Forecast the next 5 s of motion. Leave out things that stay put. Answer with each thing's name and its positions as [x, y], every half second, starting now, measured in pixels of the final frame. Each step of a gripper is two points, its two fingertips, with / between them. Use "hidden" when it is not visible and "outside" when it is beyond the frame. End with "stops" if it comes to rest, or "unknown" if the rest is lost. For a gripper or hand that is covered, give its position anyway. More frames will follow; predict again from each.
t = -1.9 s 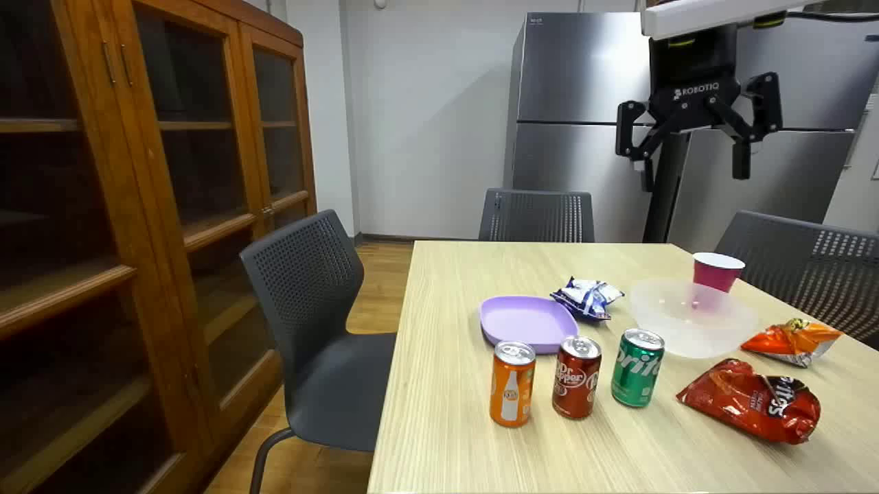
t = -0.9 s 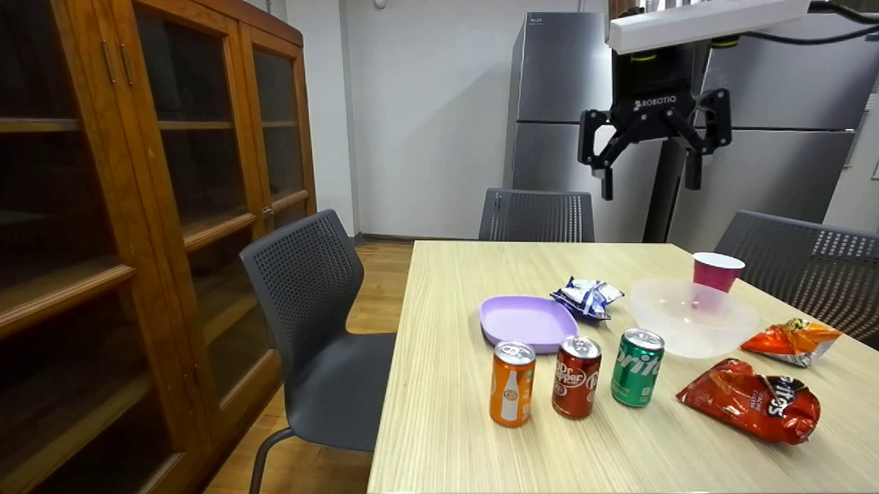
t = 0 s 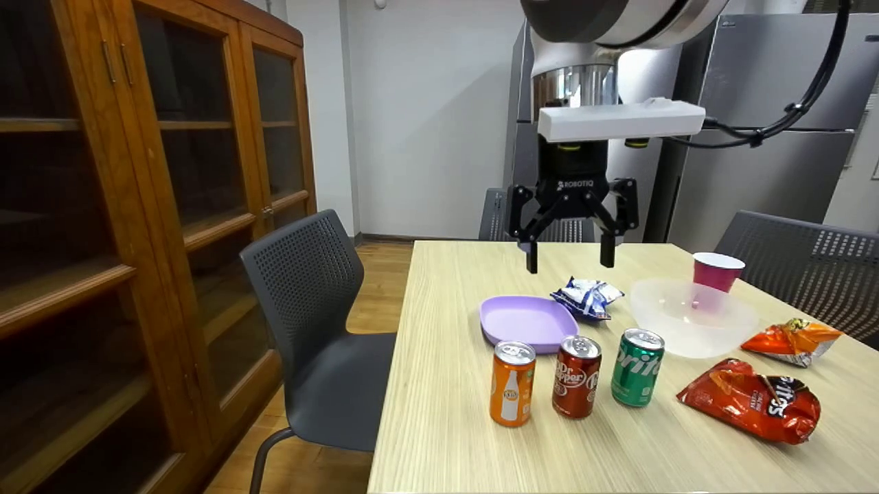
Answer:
orange soda can: [512, 384] [512, 384] [512, 384] [512, 384] [512, 384] [512, 384] [510, 384] [506, 378] [499, 333] [504, 293] [510, 282]
gripper: [602, 265]/[535, 272] [577, 305]/[511, 316] [560, 324]/[497, 336] [550, 331]/[490, 343] [538, 347]/[479, 360] [538, 354]/[480, 367] [534, 365]/[489, 376] [528, 363]/[489, 372] [519, 321]/[481, 327] [524, 283]/[489, 287] [530, 272]/[497, 275]

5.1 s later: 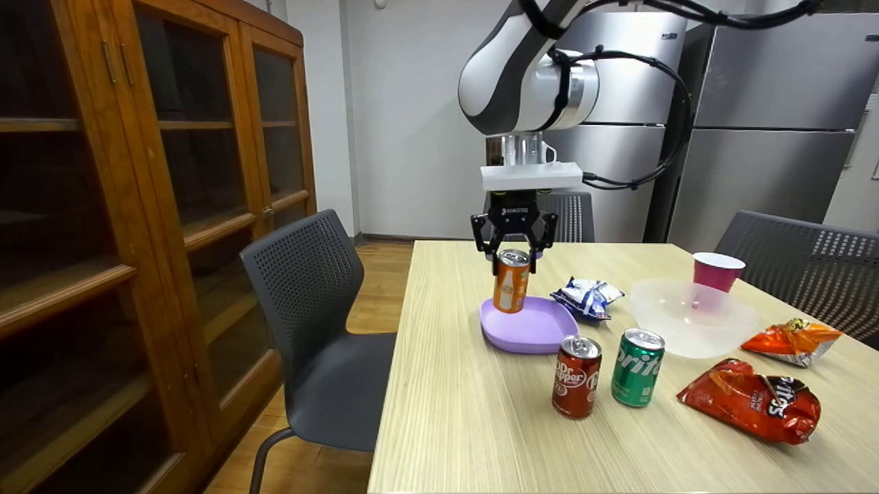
orange soda can: [511, 281] [511, 281] [511, 288] [510, 298] [508, 309] stops
gripper: [530, 272]/[497, 275] [528, 272]/[496, 274] [529, 279]/[497, 281] [527, 292]/[495, 293] [525, 301]/[494, 302] [529, 297]/[487, 297] [526, 285]/[479, 284] [522, 258]/[473, 259] [525, 260]/[475, 261] [525, 261]/[475, 263] [527, 273]/[476, 274]

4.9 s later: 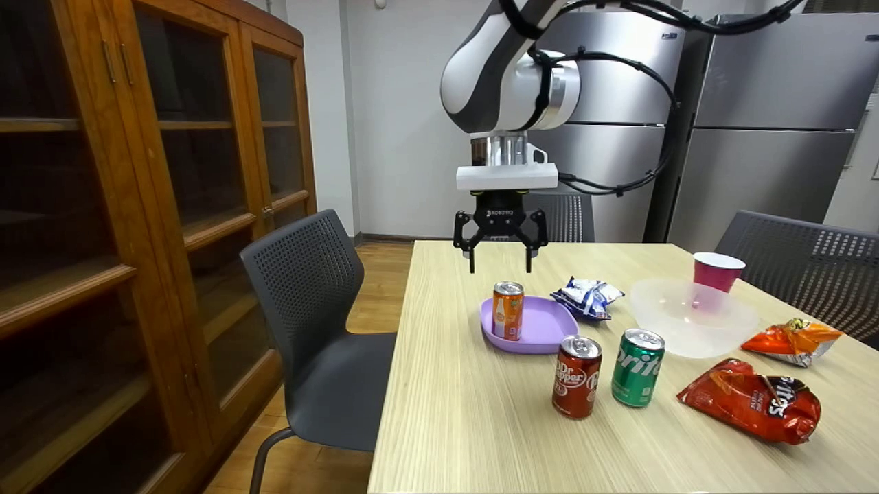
dark red Dr Pepper can: [577, 377] [577, 377] [577, 377] [577, 377] [577, 377] [575, 377] [570, 366] [561, 332] [552, 292] [544, 275] [533, 278]
gripper: [526, 271]/[475, 273] [547, 285]/[493, 289] [572, 310]/[517, 317] [587, 337]/[532, 343] [595, 348]/[539, 356] [596, 359]/[546, 367] [588, 360]/[551, 366] [577, 320]/[540, 325] [571, 282]/[536, 283] [561, 268]/[529, 268] [546, 272]/[516, 271]

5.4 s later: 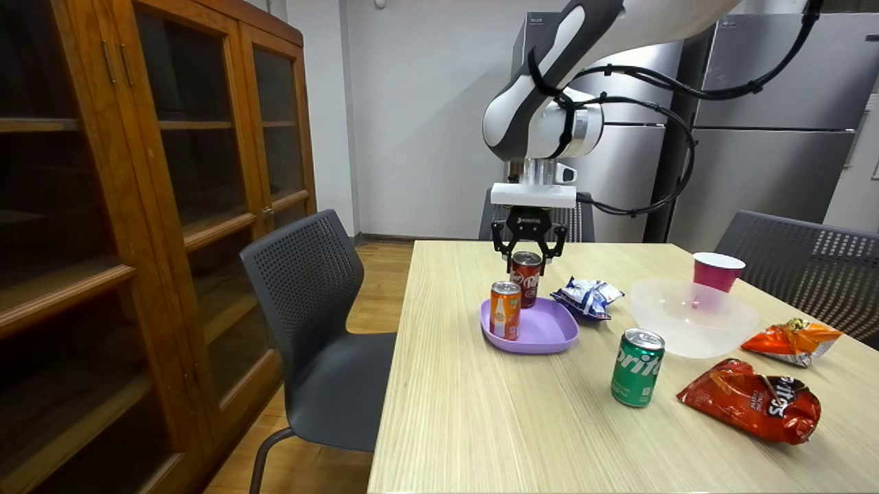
gripper: [540, 275]/[511, 273] [541, 280]/[513, 277] [542, 289]/[514, 286] [545, 282]/[509, 278] [545, 262]/[504, 257] [555, 247]/[511, 245] [580, 247]/[532, 251] [609, 259]/[559, 265] [639, 276]/[589, 284] [646, 282]/[597, 291] [646, 284]/[596, 293]

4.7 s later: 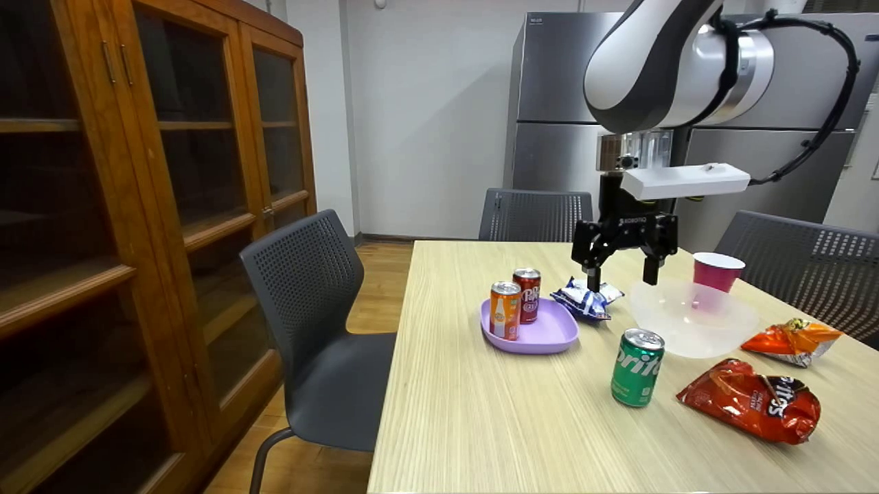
green Sprite can: [637, 368] [637, 368] [637, 368] [637, 368] [637, 368] [637, 368] [635, 362] [624, 343] [608, 321] [580, 301] [558, 298]
gripper: [646, 283]/[596, 291] [644, 288]/[596, 299] [635, 303]/[588, 316] [641, 314]/[595, 327] [651, 333]/[604, 348] [660, 345]/[613, 360] [656, 355]/[623, 365] [649, 344]/[616, 353] [627, 310]/[595, 318] [595, 288]/[564, 295] [572, 289]/[544, 296]

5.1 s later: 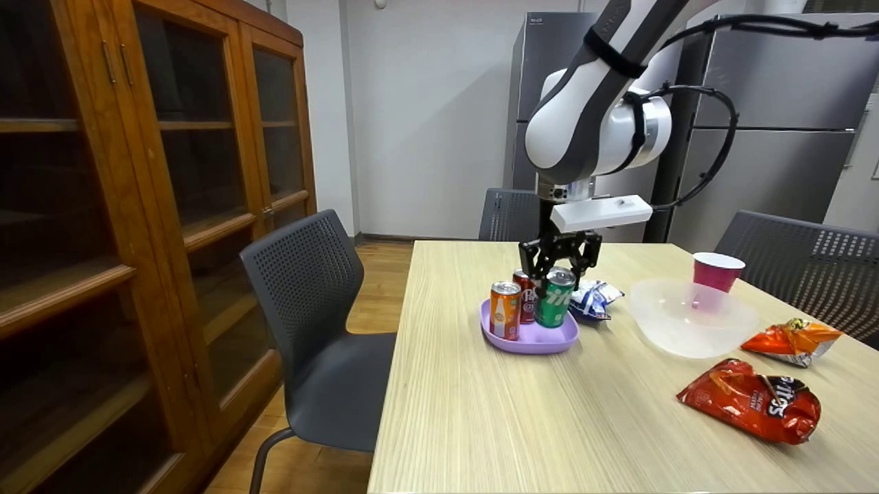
green Sprite can: [555, 298] [549, 302] [551, 309] stops
gripper: [570, 290]/[542, 297] [565, 294]/[537, 301] [566, 300]/[539, 307] [568, 298]/[534, 307] [569, 274]/[528, 284] [579, 244]/[534, 252] [598, 234]/[549, 239] [608, 238]/[556, 241] stops

